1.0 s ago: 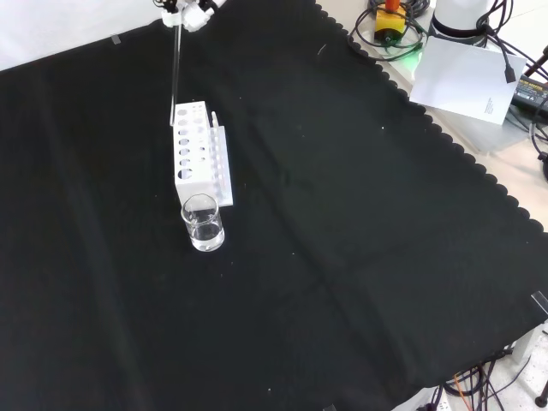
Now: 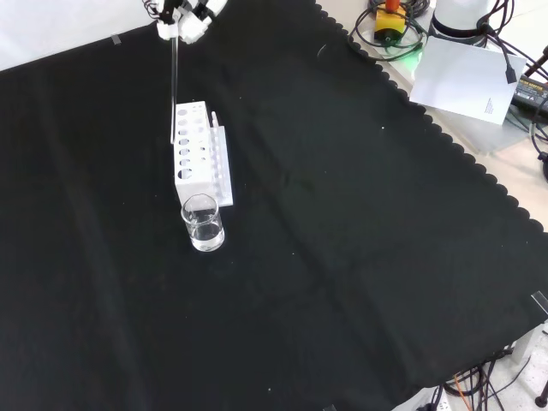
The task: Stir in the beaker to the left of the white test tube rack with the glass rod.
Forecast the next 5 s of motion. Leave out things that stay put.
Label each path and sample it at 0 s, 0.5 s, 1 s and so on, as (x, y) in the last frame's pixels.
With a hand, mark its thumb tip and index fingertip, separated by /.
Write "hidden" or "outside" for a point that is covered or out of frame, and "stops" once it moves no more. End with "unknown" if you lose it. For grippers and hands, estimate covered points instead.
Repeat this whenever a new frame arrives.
glass rod: (174, 77) (193, 104) (191, 122) (195, 140) (198, 158) (198, 171) (193, 176) (192, 178) (205, 167) (198, 178) (202, 178)
robot hand: (187, 33)/(168, 33) (205, 60)/(188, 59) (202, 81)/(184, 82) (204, 103)/(186, 106) (205, 125)/(189, 129) (204, 140)/(188, 146) (199, 146)/(184, 152) (198, 149)/(183, 156) (213, 142)/(198, 148) (205, 152)/(190, 159) (209, 153)/(193, 160)

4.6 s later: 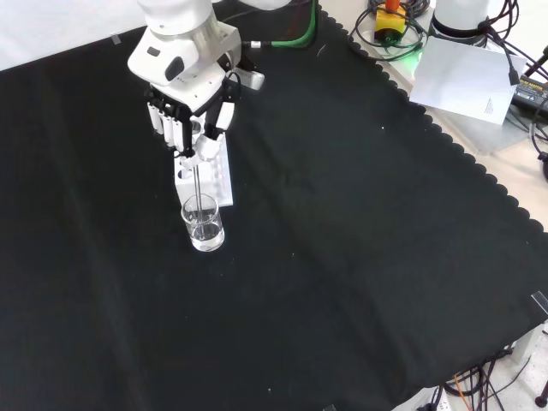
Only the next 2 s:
robot's hand: (199, 147) (195, 136) (212, 148) (199, 157) (195, 143)

